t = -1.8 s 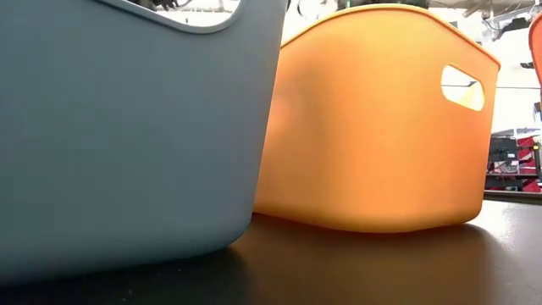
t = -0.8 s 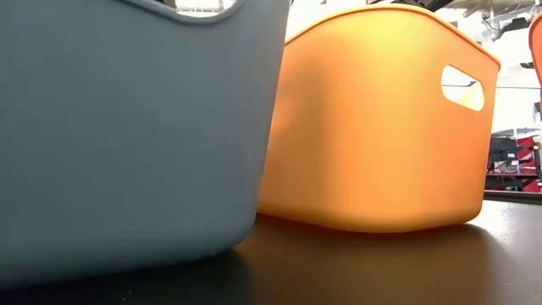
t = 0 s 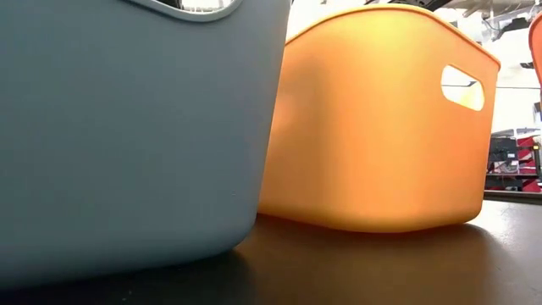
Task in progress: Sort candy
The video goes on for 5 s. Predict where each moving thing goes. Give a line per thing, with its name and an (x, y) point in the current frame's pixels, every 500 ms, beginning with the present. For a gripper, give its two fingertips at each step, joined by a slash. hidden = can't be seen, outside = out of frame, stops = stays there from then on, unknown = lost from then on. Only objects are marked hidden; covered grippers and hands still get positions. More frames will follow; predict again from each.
blue-grey plastic bin: (129, 135) (129, 135) (91, 143) (72, 150) (77, 155) stops
left gripper: (135, 123)/(144, 123) (135, 123)/(144, 123) (117, 127)/(124, 126) (111, 130)/(117, 128) (125, 132)/(130, 130) (148, 105)/(158, 97) (195, 48)/(207, 35) (195, 58)/(206, 46) (195, 64)/(205, 53) (194, 64)/(205, 53) (202, 75)/(213, 66)

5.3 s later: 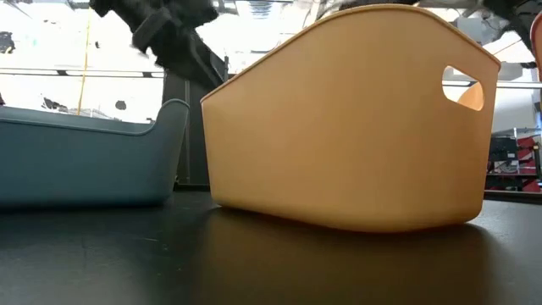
yellow-orange plastic bin: (356, 127) (356, 127) (356, 127) (337, 122) (291, 98) (269, 81) (272, 118) stops
left gripper: (213, 91)/(227, 85) (198, 72)/(248, 72) (208, 110)/(261, 99) (204, 128)/(221, 121) (160, 123)/(172, 119) (120, 77)/(144, 74) (100, 83)/(165, 79) (141, 58)/(191, 52) (165, 38)/(207, 34) (163, 43)/(205, 39) (160, 47)/(203, 43)
right gripper: (326, 97)/(364, 97) (330, 97)/(378, 97) (334, 111)/(378, 111) (345, 121)/(360, 121) (346, 114)/(355, 114) (341, 105)/(357, 105) (334, 137)/(379, 137) (326, 148)/(367, 148) (310, 167)/(348, 167) (310, 179)/(346, 179) (316, 183)/(343, 183)

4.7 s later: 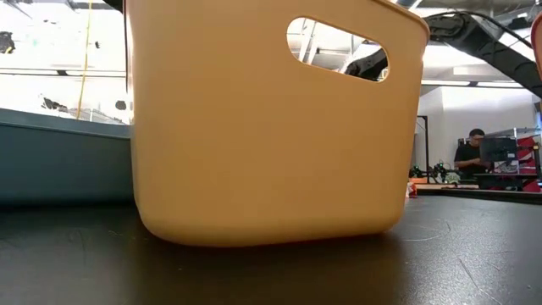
coral plastic bin: (538, 47) (539, 41) (540, 36) (540, 36) (540, 36) (540, 36) (540, 36) (540, 36) (533, 76) (512, 141) (500, 147)
right gripper: (313, 182)/(347, 182) (318, 184)/(340, 184) (322, 180)/(333, 180) (323, 158)/(332, 158) (332, 132)/(341, 131) (402, 80)/(410, 77) (478, 58)/(486, 53) outside outside (465, 164)/(478, 162) (423, 151)/(448, 149)

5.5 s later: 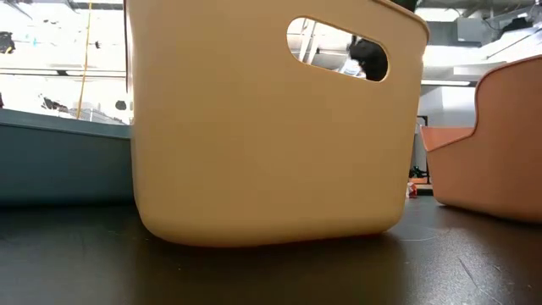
orange candy packet: hidden hidden hidden hidden hidden (386, 51) (424, 37) (462, 24) hidden hidden hidden
left gripper: outside (161, 51)/(207, 47) (161, 51)/(207, 47) (161, 51)/(207, 47) (161, 51)/(207, 47) (161, 51)/(207, 47) (161, 51)/(207, 47) (171, 65)/(217, 61) (195, 100)/(242, 98) (220, 136)/(267, 136) (241, 175)/(270, 175)
right gripper: (368, 114)/(402, 114) (341, 147)/(379, 147) (340, 172)/(378, 172) (351, 155)/(383, 155) (364, 110)/(387, 109) (378, 65)/(391, 64) (422, 32)/(433, 30) (450, 27)/(464, 25) (422, 52)/(444, 48) (394, 76)/(423, 72) (391, 67)/(420, 62)

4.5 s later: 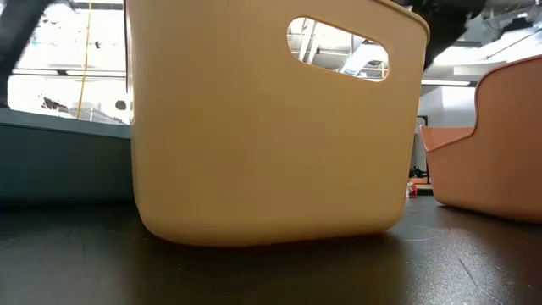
left gripper: (220, 136)/(267, 136) (241, 175)/(270, 175) (248, 160)/(264, 160) (241, 114)/(252, 114) (218, 93)/(241, 92) (196, 72)/(229, 69) (178, 55)/(220, 51) stops
right gripper: (394, 76)/(423, 72) (391, 67)/(420, 62) (366, 91)/(399, 87) (334, 127)/(370, 127) (329, 125)/(356, 125) (325, 124)/(343, 124) (320, 103)/(330, 103) (299, 28)/(309, 28) (247, 58)/(270, 58) (254, 79)/(299, 79) (313, 114)/(357, 114)

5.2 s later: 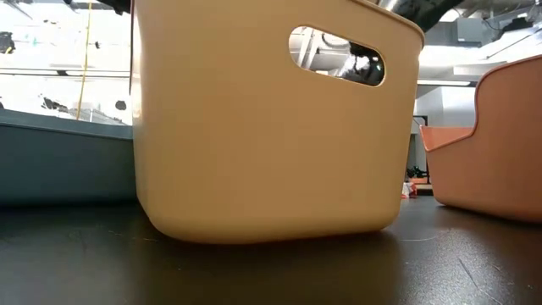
orange and white candy packet: (401, 189) (401, 189) (402, 174) (405, 149) (425, 104) (453, 58) hidden hidden hidden hidden hidden
right gripper: (347, 131)/(390, 131) (370, 171)/(401, 168) (385, 171)/(407, 168) (395, 146)/(409, 144) (418, 99)/(427, 97) (430, 57)/(444, 54) (396, 73)/(424, 71) (349, 127)/(385, 127) (325, 157)/(363, 157) (313, 166)/(351, 166) (313, 168)/(351, 168)

